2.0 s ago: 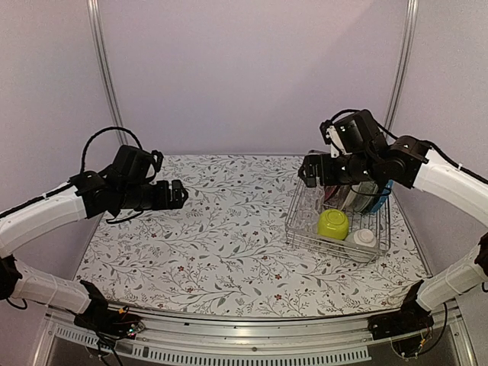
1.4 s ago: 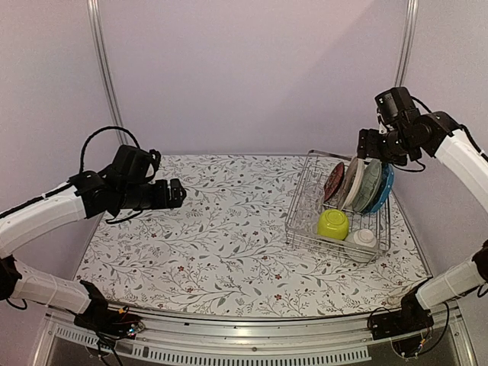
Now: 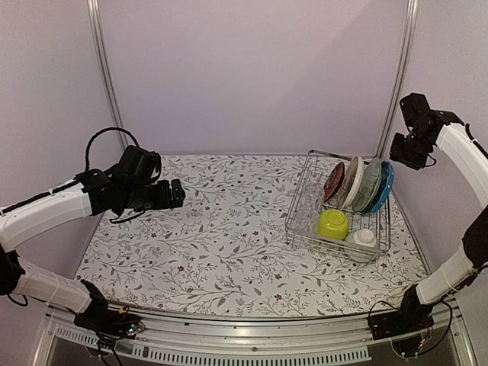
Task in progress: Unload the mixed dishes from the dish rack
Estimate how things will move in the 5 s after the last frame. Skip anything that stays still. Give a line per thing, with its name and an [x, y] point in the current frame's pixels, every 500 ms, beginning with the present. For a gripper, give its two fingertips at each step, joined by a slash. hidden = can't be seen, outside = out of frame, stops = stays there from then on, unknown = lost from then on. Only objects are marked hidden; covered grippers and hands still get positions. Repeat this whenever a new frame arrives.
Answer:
blue polka-dot plate: [380, 188] [380, 188] [380, 188] [380, 188] [380, 188] [380, 188] [381, 185] [386, 177] [393, 162] [400, 143] [366, 131]
robot's left gripper: [155, 199]/[184, 195] [154, 199]/[183, 194] [153, 198]/[182, 193] [153, 198]/[182, 193] [153, 198]/[182, 192] [152, 197]/[181, 192] [154, 196]/[183, 190] [155, 196]/[183, 190] [155, 197]/[184, 191] [152, 191]/[181, 186] [152, 181]/[180, 177]
robot's right gripper: [394, 158]/[407, 164] [389, 169]/[401, 173] [390, 172]/[400, 178] [386, 175]/[394, 179] [381, 177]/[388, 182] [381, 179]/[387, 182] [385, 172]/[391, 174] [390, 165]/[396, 168] [399, 159]/[406, 161] [409, 132]/[416, 134] [373, 121]/[380, 124]

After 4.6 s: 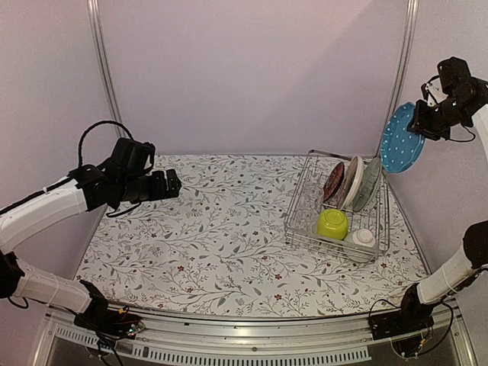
blue polka-dot plate: [402, 138] [351, 137] [296, 156] [261, 161] [250, 162] [250, 165] [251, 173] [213, 165] [177, 162] [164, 184] [164, 189]
robot's left gripper: [151, 190]/[180, 184] [152, 176]/[180, 172] [178, 166]/[197, 163] [206, 172]/[215, 170] [216, 173]/[219, 172] [219, 171]/[221, 171] [219, 181]/[220, 180] [196, 174]/[198, 172] [157, 180]/[159, 177] [147, 199]/[149, 195] [150, 200]/[151, 196]
robot's right gripper: [408, 128]/[414, 131] [360, 123]/[365, 126] [305, 146]/[310, 148] [271, 152]/[274, 153] [261, 152]/[263, 154] [260, 145]/[263, 149] [258, 138]/[265, 147] [274, 135]/[291, 146] [299, 133]/[318, 144] [300, 145]/[320, 154] [300, 146]/[320, 155]

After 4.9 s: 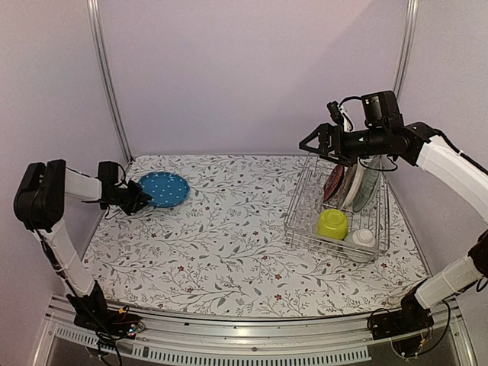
robot's left gripper: [149, 201]/[150, 197] [150, 202]/[153, 193] [143, 206]/[153, 187] [126, 187]/[143, 166] [137, 177]/[159, 160] [135, 179]/[157, 162] [135, 179]/[157, 161] [136, 178]/[158, 160] [138, 178]/[159, 160] stops
robot's right gripper: [300, 146]/[320, 155] [300, 148]/[320, 157] [305, 151]/[327, 159] [336, 154]/[363, 160] [379, 153]/[408, 164] [369, 165]/[395, 176] [368, 172]/[387, 180] [366, 177]/[380, 183] [370, 180]/[377, 183] [371, 181]/[377, 183] [377, 180]/[381, 182]

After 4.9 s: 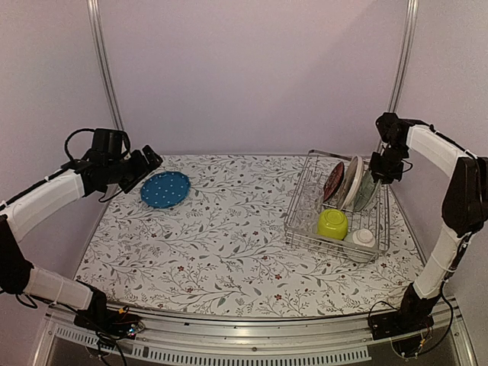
pale green flower plate: [368, 185] [372, 180] [377, 166] [372, 148] [362, 135] [315, 147] [284, 151] [273, 154] [269, 159] [218, 145] [174, 167]
robot's left gripper: [140, 178]/[161, 160] [143, 179]/[165, 162] [147, 178]/[168, 161] [147, 164]/[170, 149] [169, 145]/[188, 135] [211, 150]/[221, 144] [231, 156]/[238, 153] [241, 155]/[241, 155] [239, 160]/[239, 160] [187, 147]/[188, 146] [148, 173]/[149, 173]
robot's right gripper: [375, 181]/[380, 182] [381, 174]/[385, 176] [388, 161]/[392, 163] [397, 142]/[402, 144] [374, 136]/[378, 139] [329, 146]/[331, 149] [299, 150]/[301, 152] [286, 153]/[288, 155] [293, 128]/[303, 140] [312, 123]/[324, 135] [316, 133]/[331, 144]

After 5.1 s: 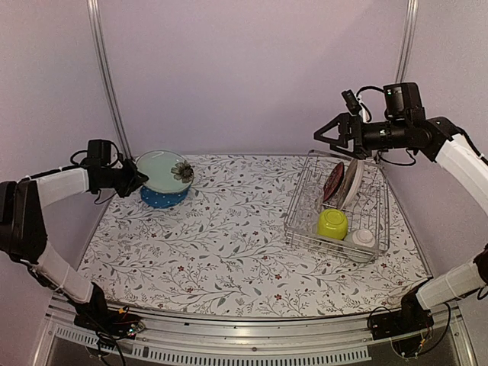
pale green flower plate: [164, 172] [160, 176] [156, 181] [157, 185] [161, 187] [162, 185] [163, 186] stops
robot's left gripper: [146, 178]/[146, 178] [140, 186]/[140, 185] [137, 187]/[138, 186] [139, 191]/[140, 190] [144, 194]/[145, 194] [147, 191]/[147, 189] [145, 194]/[149, 184] [138, 197]/[148, 184] [139, 192]/[154, 179] [138, 169]/[162, 157] [137, 169]/[163, 158]
robot's right gripper: [316, 136]/[331, 147] [319, 146]/[337, 155] [320, 151]/[338, 159] [320, 152]/[338, 160] [320, 152]/[338, 160] [318, 153]/[337, 161] [317, 155]/[335, 163] [316, 154]/[334, 163] [322, 156]/[343, 163] [361, 150]/[387, 162] [351, 163]/[374, 172]

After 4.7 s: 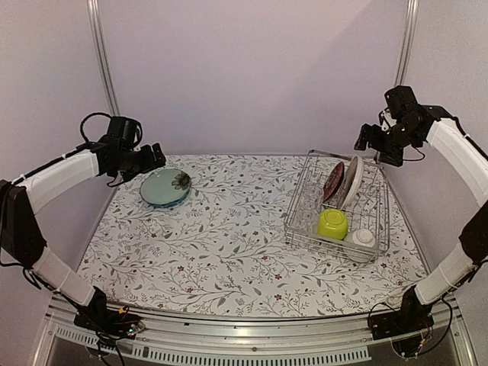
cream plate with grey rings: [350, 184] [350, 184] [350, 184] [350, 184] [350, 184] [352, 184] [355, 180] [360, 172] [361, 158] [353, 131] [317, 131]
robot's left gripper: [140, 171]/[165, 160] [137, 169]/[163, 158] [137, 169]/[163, 158] [137, 169]/[163, 158] [137, 169]/[163, 158] [138, 169]/[163, 159] [138, 169]/[163, 159] [139, 170]/[164, 159] [140, 169]/[165, 159] [137, 148]/[161, 136] [186, 142]/[200, 136]
robot's right gripper: [356, 147]/[381, 159] [350, 167]/[371, 176] [348, 173]/[364, 180] [348, 177]/[362, 183] [350, 181]/[359, 184] [352, 181]/[358, 184] [356, 177]/[362, 180] [361, 168]/[367, 170] [367, 156]/[374, 158] [369, 124]/[375, 128] [318, 136]/[322, 139]

